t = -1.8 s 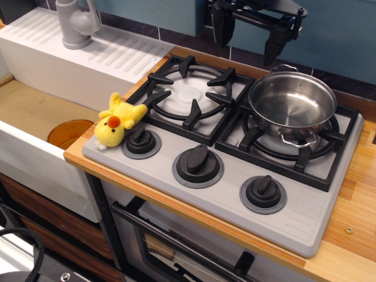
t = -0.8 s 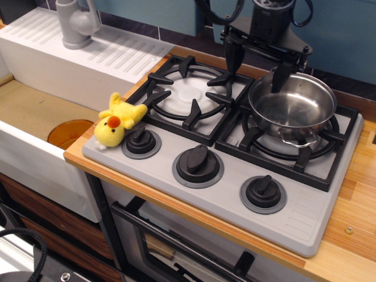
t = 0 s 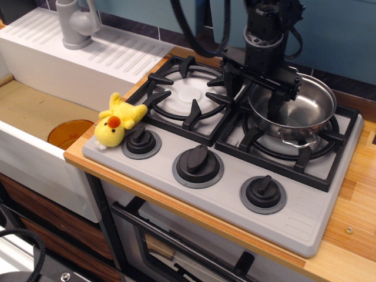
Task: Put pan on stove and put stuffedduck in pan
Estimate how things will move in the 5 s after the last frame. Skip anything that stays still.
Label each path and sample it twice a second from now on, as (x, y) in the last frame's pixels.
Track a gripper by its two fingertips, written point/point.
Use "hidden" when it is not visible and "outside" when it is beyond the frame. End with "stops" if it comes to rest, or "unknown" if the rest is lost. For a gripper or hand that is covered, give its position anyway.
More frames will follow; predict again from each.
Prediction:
steel pot: (292, 107) (291, 109) (289, 111) (281, 100) (255, 76) (215, 53) (198, 58) (191, 68) (190, 75) stops
black robot gripper: (231, 98)/(271, 118) (236, 98)/(263, 111) (240, 99)/(256, 105) (236, 85)/(247, 89) (213, 60)/(223, 64) (176, 38)/(184, 42) (161, 44)/(169, 49) (154, 55)/(163, 62) (147, 58)/(169, 70) (136, 45)/(162, 65) (133, 39)/(162, 62)

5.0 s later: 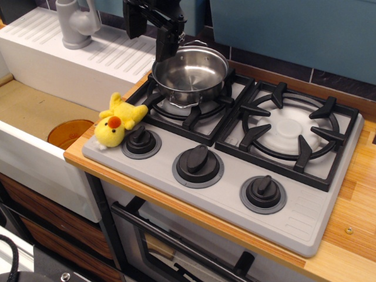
yellow stuffed duck: (119, 120) (119, 120) (119, 120) (119, 120) (119, 120) (114, 118) (110, 116) (99, 103) (88, 90) (76, 44) (115, 14)
black robot gripper: (133, 39)/(162, 62) (112, 52)/(145, 76) (96, 72)/(132, 96) (87, 99)/(124, 124) (85, 118)/(122, 143) (86, 120)/(118, 143) (96, 121)/(118, 137) (85, 109)/(106, 124) (75, 97)/(95, 110) (64, 52)/(85, 65) (106, 19)/(124, 32)

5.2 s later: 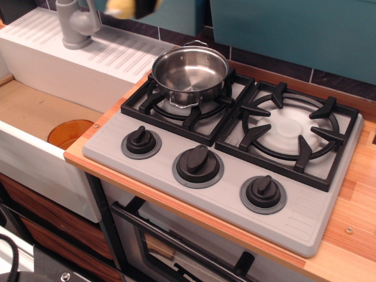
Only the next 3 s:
yellow stuffed duck: (130, 2) (174, 14) (184, 13) (199, 73) (196, 75) stops
black robot gripper: (122, 6)/(140, 18) (162, 23)/(184, 35) (170, 22)/(197, 34) (165, 19)/(202, 40) (165, 22)/(203, 43) (166, 19)/(203, 41) (167, 16)/(203, 38)

